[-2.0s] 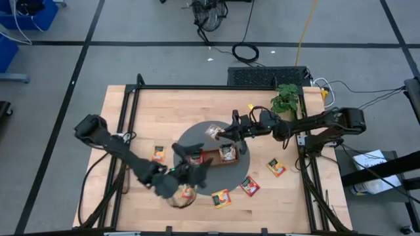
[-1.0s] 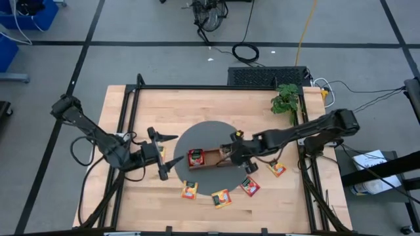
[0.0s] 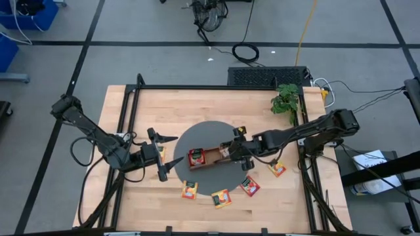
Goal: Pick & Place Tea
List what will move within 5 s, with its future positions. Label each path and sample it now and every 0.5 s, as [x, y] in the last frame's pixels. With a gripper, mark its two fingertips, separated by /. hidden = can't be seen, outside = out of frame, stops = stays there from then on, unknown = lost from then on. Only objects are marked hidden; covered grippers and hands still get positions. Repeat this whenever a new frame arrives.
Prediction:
robot's right gripper: [234, 152]/[233, 146] [235, 162]/[235, 161] [235, 154]/[235, 154] [230, 142]/[230, 142] [230, 139]/[230, 139] [229, 137]/[229, 137] [232, 142]/[232, 134] [234, 156]/[234, 148] [232, 158]/[232, 152] [232, 152]/[232, 152] [236, 149]/[236, 149]

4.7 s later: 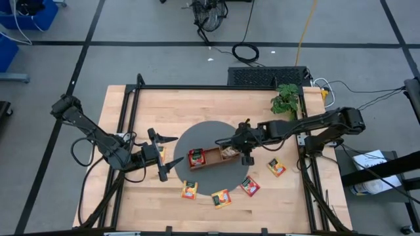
robot's right gripper: [235, 148]/[235, 148] [238, 148]/[238, 148] [236, 154]/[236, 154] [235, 152]/[235, 152] [231, 156]/[230, 149] [235, 163]/[234, 159] [233, 157]/[233, 157] [230, 151]/[230, 151] [242, 145]/[242, 145] [242, 146]/[242, 146] [239, 154]/[239, 154]

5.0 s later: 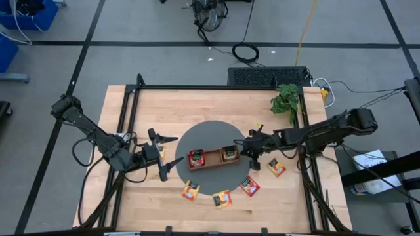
red tea packet: [249, 186] [249, 186] [249, 186] hidden hidden hidden hidden hidden hidden hidden [220, 144]
robot's left gripper: [180, 138]/[186, 156] [181, 139]/[186, 158] [181, 140]/[186, 159] [181, 139]/[186, 158] [181, 139]/[186, 158] [181, 139]/[186, 158] [181, 139]/[186, 158] [181, 139]/[186, 158] [181, 139]/[186, 158] [181, 139]/[186, 158] [181, 130]/[188, 148]
robot's right gripper: [239, 154]/[239, 154] [245, 166]/[245, 166] [252, 191]/[250, 188] outside/[239, 224] [244, 198]/[248, 185] [247, 188]/[252, 176] [247, 194]/[253, 183] [250, 192]/[251, 189] [249, 187]/[249, 187] [229, 159]/[229, 159] [216, 143]/[216, 143]

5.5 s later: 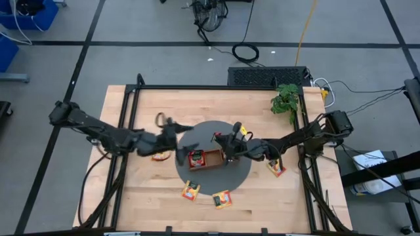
red tea packet: [216, 137] [216, 136] [216, 136] [216, 136] [216, 136] [214, 137] [208, 141] [204, 149] [199, 157] stops
robot's left gripper: [194, 126]/[200, 142] [211, 129]/[217, 142] [206, 130]/[214, 140] [210, 134]/[216, 141] [214, 134]/[216, 137] [215, 138]/[215, 138] [206, 139]/[206, 139] [199, 154]/[199, 154] [195, 162]/[195, 162] stops
robot's right gripper: [213, 135]/[213, 135] [213, 133]/[213, 133] [212, 135]/[212, 135] [212, 135]/[212, 135] [212, 135]/[212, 135] [212, 139]/[213, 135] [217, 135]/[223, 124] [226, 151]/[226, 137] [232, 148]/[232, 134] stops

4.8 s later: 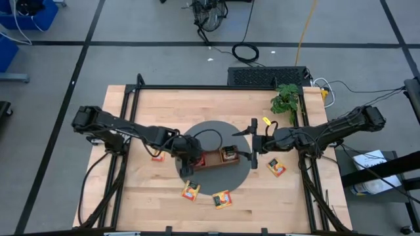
orange tea packet: [276, 167] [276, 167] [276, 167] [276, 167] [276, 167] hidden hidden hidden hidden [241, 138] [232, 135]
robot's left gripper: [197, 161]/[197, 161] [196, 162]/[196, 163] [196, 156]/[197, 164] [196, 146]/[197, 156] [192, 138]/[192, 151] [185, 135]/[186, 148] [184, 137]/[184, 149] [184, 137]/[184, 149] [184, 137]/[184, 149] [190, 131]/[192, 143] [216, 134]/[219, 145]
robot's right gripper: [232, 148]/[232, 134] [232, 148]/[232, 134] [232, 149]/[232, 135] [232, 148]/[233, 134] [253, 147]/[257, 136] [271, 159]/[277, 151] [273, 173]/[280, 165] [276, 171]/[281, 166] [270, 163]/[270, 163] [245, 142]/[245, 142] [229, 135]/[229, 135]

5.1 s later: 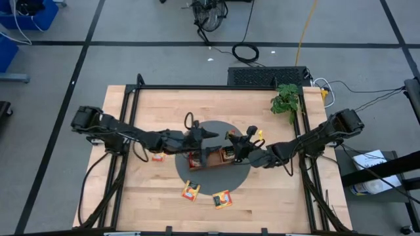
orange tea packet: [230, 134] [230, 134] [229, 134] [228, 134] [223, 135] [209, 151] [211, 154] [213, 157] stops
robot's left gripper: [220, 134]/[222, 145] [223, 127]/[227, 134] [225, 130]/[228, 137] [226, 133]/[228, 136] [225, 136]/[225, 136] [209, 153]/[209, 153] [212, 154]/[212, 154] [216, 157]/[216, 157] [215, 152]/[215, 153] [215, 152]/[215, 154] [215, 148]/[216, 155]

